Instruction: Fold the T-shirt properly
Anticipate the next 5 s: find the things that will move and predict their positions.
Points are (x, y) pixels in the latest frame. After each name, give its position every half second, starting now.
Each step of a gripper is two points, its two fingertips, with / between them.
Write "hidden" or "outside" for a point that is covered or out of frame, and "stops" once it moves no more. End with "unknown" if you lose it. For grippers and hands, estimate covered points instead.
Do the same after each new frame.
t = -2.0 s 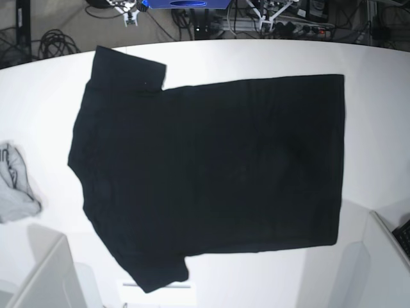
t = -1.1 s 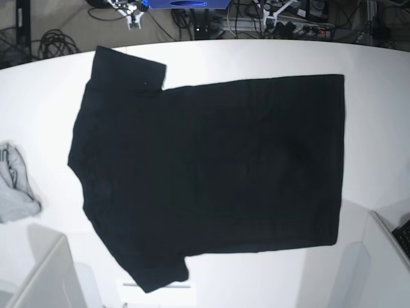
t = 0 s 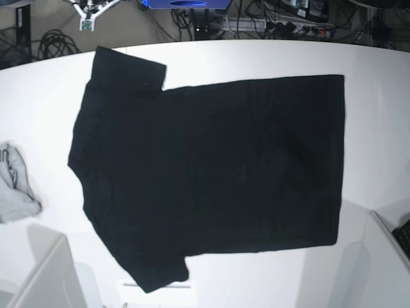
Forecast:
black T-shirt: (202, 167) (202, 167) (202, 167) (202, 167) (202, 167) (202, 167) (202, 167) (202, 167) (203, 165) (205, 158) (206, 151)
robot's left gripper: outside (326, 16)/(326, 16) (360, 56)/(360, 56) (376, 68)/(355, 76) (389, 68)/(372, 76) (375, 73)/(361, 83) (364, 76)/(350, 86) (340, 93)/(327, 101) (332, 93)/(331, 94) (340, 86)/(339, 87) (339, 74)/(338, 74)
robot's right gripper: (97, 16)/(96, 16) (52, 48)/(52, 48) (71, 86)/(70, 85) (90, 102)/(79, 94) (84, 92)/(74, 83) (105, 93)/(96, 88) (102, 88)/(102, 88) (103, 88)/(102, 88) (103, 88)/(102, 88) (99, 78)/(99, 78) (98, 78)/(97, 78)

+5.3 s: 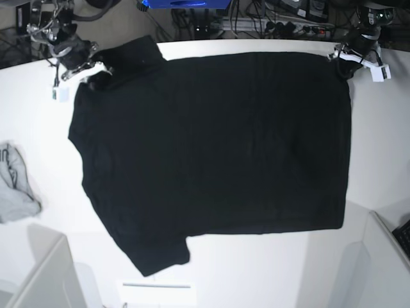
black T-shirt: (208, 147) (208, 154) (210, 163) (212, 169) (212, 174) stops
robot's left gripper: (341, 81)/(340, 81) (328, 101)/(327, 101) (335, 118)/(335, 118) (338, 123)/(337, 124) (339, 128)/(338, 129) (340, 142)/(340, 143) (343, 143)/(342, 144) (343, 148)/(343, 149) (344, 151)/(343, 152) (345, 150)/(343, 153) (372, 157)/(361, 174)
robot's right gripper: (100, 92)/(100, 92) (105, 122)/(104, 121) (105, 146)/(105, 145) (116, 161)/(115, 161) (108, 171)/(108, 171) (106, 176)/(105, 176) (108, 174)/(107, 174) (118, 175)/(117, 175) (117, 174)/(117, 174) (115, 177)/(107, 172) (89, 180)/(80, 174)

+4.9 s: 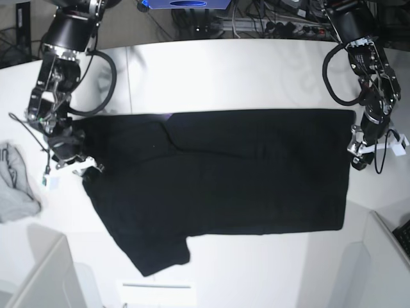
black T-shirt: (211, 177) (211, 177) (211, 177) (211, 177) (211, 177) (212, 170) (212, 159) (211, 139) (213, 130) (212, 124) (212, 124)
robot's left gripper: (366, 152)/(356, 170) (385, 116)/(374, 132) (370, 95)/(360, 111) (360, 113)/(353, 130) (355, 121)/(347, 137) (349, 124)/(349, 125) (354, 108)/(353, 109) (355, 89)/(354, 89) (355, 71)/(354, 72) stops
robot's right gripper: (91, 183)/(83, 178) (85, 143)/(77, 130) (89, 128)/(80, 110) (90, 139)/(82, 122) (84, 137)/(77, 124) (82, 128)/(81, 127) (79, 109)/(78, 108) (81, 85)/(80, 84) (81, 75)/(81, 75) (81, 69)/(80, 68) (83, 73)/(76, 63)

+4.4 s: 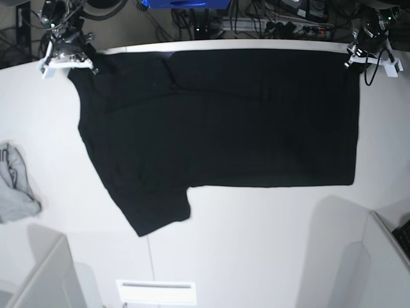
robot's left gripper: (355, 74)/(354, 74) (355, 74)/(354, 74) (385, 65)/(370, 79) (393, 96)/(390, 98) (393, 103)/(393, 103) (394, 103)/(394, 103) (394, 103)/(394, 103) (394, 104)/(394, 104) outside/(402, 141) (386, 169)/(372, 178) (364, 187)/(349, 195)
robot's right gripper: (81, 69)/(80, 68) (81, 68)/(79, 66) (65, 76)/(56, 62) (86, 133)/(72, 123) (98, 185)/(82, 175) (112, 219)/(91, 209) (126, 212)/(104, 206) (119, 208)/(118, 208) stops

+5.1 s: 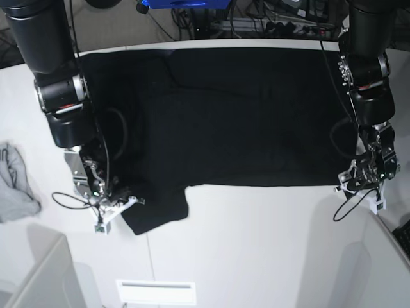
black T-shirt: (212, 124) (212, 124) (212, 124) (211, 124) (211, 123) (210, 118) (209, 108) (210, 99) (211, 94) (211, 92) (212, 90)
robot's left gripper: (360, 185)/(344, 192) (348, 192)/(331, 198) (339, 190)/(339, 190) (335, 185)/(335, 185) (328, 182)/(327, 182) (345, 164)/(344, 164) (347, 154)/(347, 154) (349, 136)/(349, 137) (347, 125)/(346, 125) (350, 122)/(349, 122) (350, 115)/(349, 115)
robot's right gripper: (119, 208)/(119, 208) (120, 208)/(119, 208) (119, 208)/(119, 208) (116, 207)/(116, 207) (113, 206)/(112, 206) (100, 197)/(100, 196) (94, 178)/(93, 178) (79, 150)/(78, 150) (78, 122)/(78, 122) (82, 111)/(81, 110) (74, 106)/(74, 106)

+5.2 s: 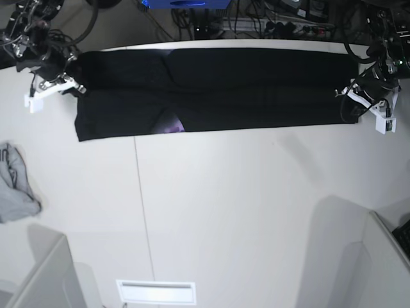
black T-shirt: (212, 90) (212, 90) (213, 90) (214, 96) (216, 118) (215, 136) (215, 137) (215, 137) (215, 137) (217, 137) (221, 136)
robot's left gripper: (349, 113)/(348, 113) (350, 111)/(349, 111) (375, 110)/(353, 116) (344, 95)/(343, 95) (341, 119)/(341, 119) (343, 146)/(343, 146) (364, 144)/(364, 144) (382, 122)/(359, 136) (369, 122)/(345, 135) (357, 128)/(333, 138) (347, 131)/(345, 132)
robot's right gripper: (80, 99)/(80, 99) (80, 94)/(80, 94) (75, 103)/(69, 99) (101, 102)/(100, 102) (102, 128)/(102, 128) (100, 151)/(99, 150) (101, 152)/(101, 152) (104, 146)/(104, 146) (104, 143)/(104, 143) (105, 145)/(105, 145) (102, 147)/(101, 147)

